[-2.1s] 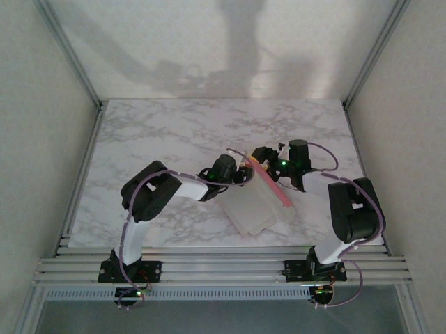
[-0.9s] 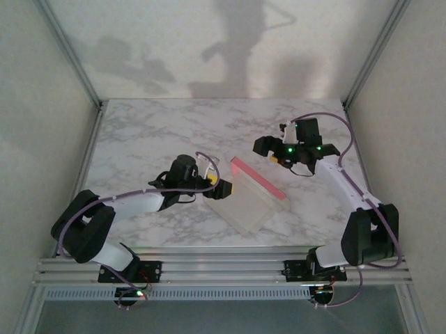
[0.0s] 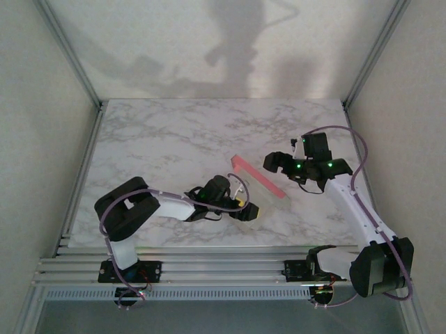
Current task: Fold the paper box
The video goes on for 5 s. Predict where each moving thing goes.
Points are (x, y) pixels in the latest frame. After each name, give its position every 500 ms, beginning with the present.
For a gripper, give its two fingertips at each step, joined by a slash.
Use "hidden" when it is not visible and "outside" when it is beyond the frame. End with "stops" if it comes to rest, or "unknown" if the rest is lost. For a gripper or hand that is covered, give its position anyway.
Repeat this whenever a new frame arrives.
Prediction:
pink and white paper box: (247, 193) (242, 182) (238, 178) (237, 178) (236, 177) (235, 176) (233, 174) stops
robot's left gripper: (243, 204)/(258, 211) (231, 183)/(248, 180) (230, 181)/(246, 177) (230, 181)/(246, 177) (230, 181)/(246, 177) (233, 182)/(248, 178) (238, 182)/(253, 179) (213, 146)/(231, 145) (201, 146)/(221, 147) (205, 143)/(224, 143) (206, 142)/(225, 142)
robot's right gripper: (266, 165)/(285, 173) (264, 156)/(282, 163) (252, 167)/(265, 172) (256, 176)/(269, 182) (255, 172)/(266, 178) (256, 163)/(268, 169) (253, 151)/(266, 156) (253, 155)/(268, 160) (255, 156)/(267, 161) (256, 156)/(267, 160) (252, 154)/(262, 157)

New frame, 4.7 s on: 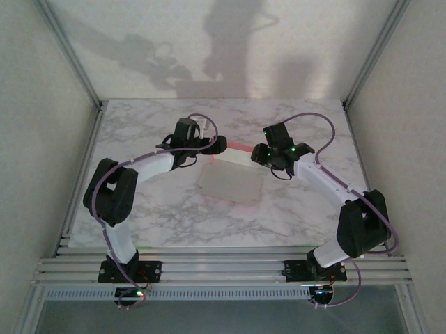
pink and white paper box: (233, 173) (233, 172) (234, 172) (235, 172) (236, 172) (236, 172) (237, 173) (239, 172) (241, 172) stops
robot's right gripper: (256, 156)/(267, 159) (257, 149)/(266, 152) (259, 153)/(268, 156) (257, 149)/(265, 153) (258, 150)/(266, 155) (261, 151)/(270, 156) (258, 149)/(267, 156) (259, 148)/(263, 152) (262, 147)/(264, 150) stops

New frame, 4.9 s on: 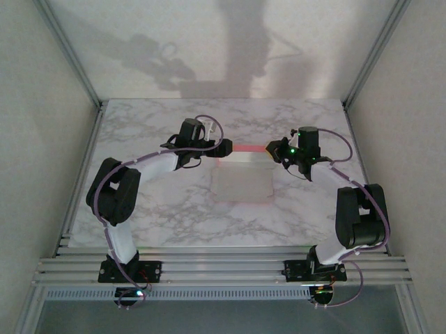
robot's left gripper: (212, 145)/(230, 146) (213, 145)/(231, 146) (213, 143)/(232, 144) (213, 144)/(232, 143) (214, 143)/(233, 143) (215, 145)/(234, 146) (215, 142)/(235, 144) (216, 141)/(236, 142) (212, 136)/(233, 136) (219, 175)/(239, 179) (208, 161)/(225, 163)
robot's right gripper: (266, 148)/(266, 149) (272, 148)/(276, 153) (272, 166)/(279, 173) (271, 162)/(279, 170) (271, 161)/(278, 168) (271, 164)/(277, 170) (269, 163)/(275, 169) (267, 161)/(273, 166) (270, 160)/(278, 165) stops

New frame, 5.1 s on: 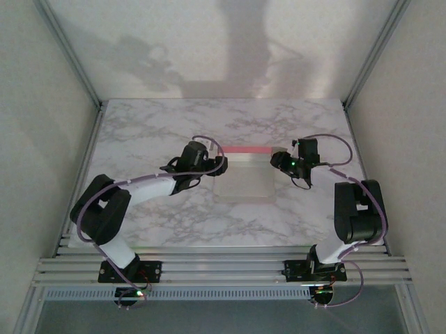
pink and white paper box: (245, 174) (243, 171) (242, 169) (244, 170) (246, 165) stops
robot's left gripper: (208, 159)/(224, 160) (213, 149)/(224, 150) (217, 146)/(223, 147) (221, 144)/(227, 146) (224, 143)/(226, 144) (225, 144)/(226, 144) (221, 144)/(223, 144) (220, 145)/(223, 146) stops

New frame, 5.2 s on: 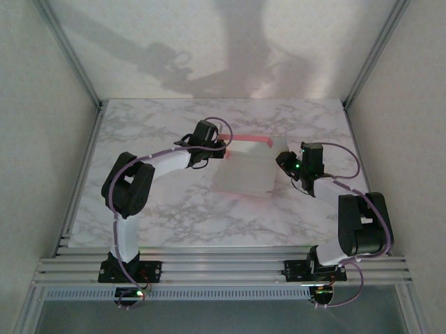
robot's left gripper: (222, 148)/(224, 148) (223, 149)/(226, 149) (225, 149)/(227, 149) (225, 150)/(228, 150) (223, 148)/(229, 148) (223, 149)/(231, 150) (239, 187)/(246, 190) (241, 189)/(247, 191) (240, 188)/(246, 191) (243, 189)/(249, 191) (245, 188)/(251, 189)
robot's right gripper: (278, 158)/(280, 161) (274, 157)/(276, 160) (271, 159)/(274, 162) (272, 162)/(276, 165) (285, 163)/(292, 167) (285, 161)/(296, 165) (284, 148)/(296, 150) (281, 154)/(291, 155) (278, 157)/(280, 157) (277, 154)/(278, 154) (268, 155)/(269, 155)

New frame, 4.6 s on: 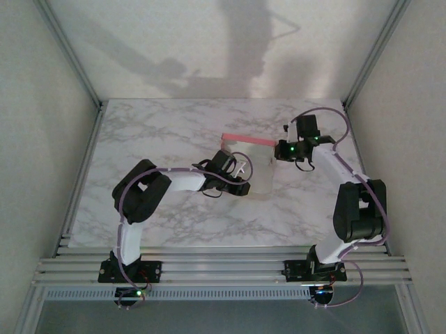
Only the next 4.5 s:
pink and white paper box: (245, 166) (242, 168) (240, 171) (231, 177) (226, 182) (221, 187) (220, 190) stops
robot's left gripper: (243, 188)/(249, 191) (245, 188)/(251, 189) (245, 188)/(251, 189) (228, 150)/(234, 151) (216, 145)/(224, 145) (222, 149)/(228, 149) stops
robot's right gripper: (276, 154)/(277, 154) (267, 155)/(268, 155) (263, 154)/(264, 154) (248, 154)/(249, 154) (232, 158)/(233, 158) (230, 161)/(231, 160) (230, 161)/(230, 161) (229, 163)/(233, 161) (241, 160)/(245, 160) (238, 165)/(242, 165)

